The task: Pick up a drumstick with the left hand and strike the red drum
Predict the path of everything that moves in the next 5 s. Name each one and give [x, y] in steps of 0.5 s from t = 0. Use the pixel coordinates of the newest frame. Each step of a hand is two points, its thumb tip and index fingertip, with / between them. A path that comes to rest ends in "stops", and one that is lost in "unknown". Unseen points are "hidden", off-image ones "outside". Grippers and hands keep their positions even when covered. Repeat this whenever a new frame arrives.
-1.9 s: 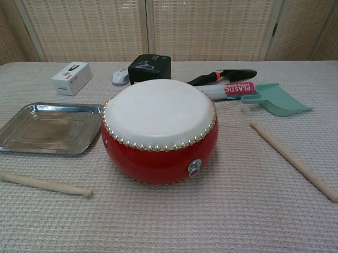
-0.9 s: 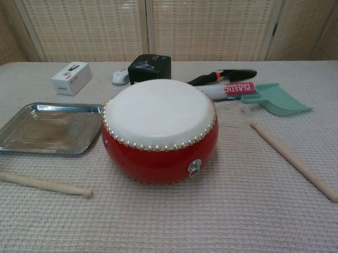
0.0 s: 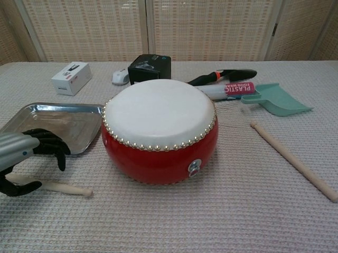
wooden drumstick: [43, 184] [43, 184] [43, 184] [42, 172] [20, 133] [14, 130] [4, 142] [0, 146] [1, 151] [0, 159] [0, 167]
left robot hand: [41, 183]/[63, 170] [46, 189]/[62, 178] [49, 192]/[61, 184] [47, 184]/[53, 177] [30, 145]/[26, 127] [7, 123]/[6, 109] [0, 127]/[3, 113] [3, 126]/[7, 113] [1, 135]/[14, 106] [0, 133]/[8, 112] [0, 143]/[7, 121]

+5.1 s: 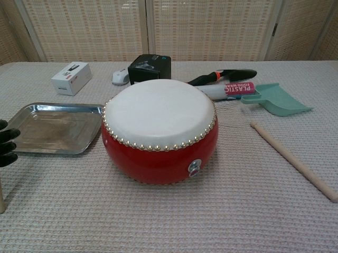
wooden drumstick: [0, 169] [0, 177] [0, 180] hidden hidden hidden hidden [19, 79] [71, 91] [91, 82] [92, 77]
left robot hand: [0, 145]/[7, 123] [0, 161]/[1, 143] [0, 171]/[1, 154] [0, 183]/[2, 166] [2, 189]/[1, 172] [11, 183]/[3, 178] [12, 152]/[4, 149] [33, 108]/[25, 99] [68, 106]/[68, 98] [83, 97]/[87, 88] [84, 93]/[88, 84]

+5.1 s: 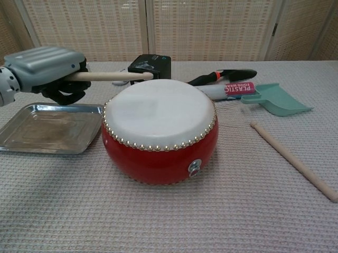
wooden drumstick: [92, 76] [92, 98] [90, 93] [86, 72] [90, 89] [89, 80] [88, 75] [90, 81] [93, 94] [93, 91] [88, 78]
left robot hand: [84, 93]/[88, 84] [80, 106]/[84, 99] [79, 102]/[83, 96] [79, 88]/[82, 79] [79, 99]/[83, 93] [79, 94]/[84, 86] [81, 90]/[84, 82] [82, 96]/[86, 88] [83, 105]/[87, 98] [83, 103]/[87, 95] [81, 95]/[85, 85]

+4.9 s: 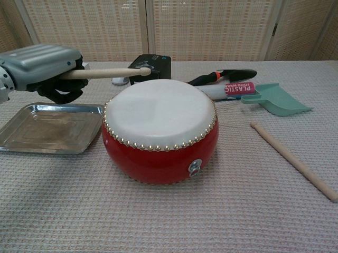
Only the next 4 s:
wooden drumstick: [87, 74] [92, 93] [92, 96] [56, 82] [34, 91] [52, 110] [69, 122] [73, 124] [74, 127]
left robot hand: [81, 92]/[85, 82] [81, 106]/[86, 99] [82, 109]/[86, 101] [52, 99]/[55, 90] [33, 107]/[35, 98] [44, 123]/[47, 113] [50, 128]/[52, 116] [50, 129]/[75, 98] [27, 100]/[47, 57]

